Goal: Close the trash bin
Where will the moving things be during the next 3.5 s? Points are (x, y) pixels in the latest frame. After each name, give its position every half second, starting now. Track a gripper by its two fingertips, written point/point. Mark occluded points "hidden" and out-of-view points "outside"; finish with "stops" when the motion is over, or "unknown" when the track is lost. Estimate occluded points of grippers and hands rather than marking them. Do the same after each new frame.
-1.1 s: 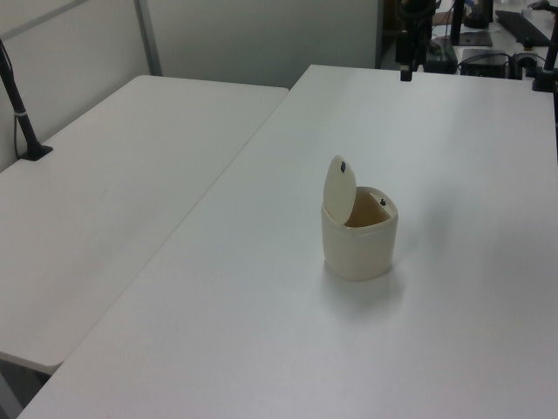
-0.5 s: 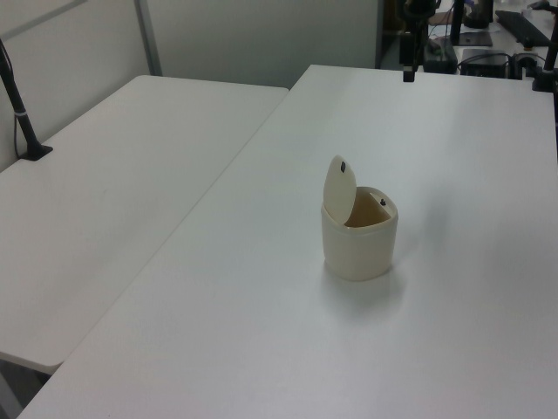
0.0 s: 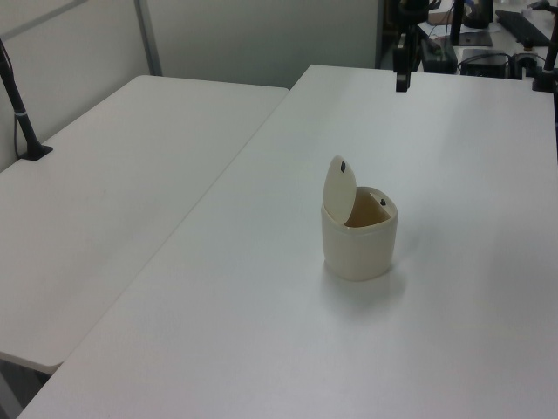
cream trash bin lid: (340, 189) (340, 189) (340, 189) (344, 192) (358, 203) (360, 208) stops
gripper: (403, 90)/(401, 94) (335, 135)/(335, 135) (304, 160)/(304, 160) (340, 174)/(340, 174) (364, 189)/(364, 189) (372, 200)/(372, 200) stops

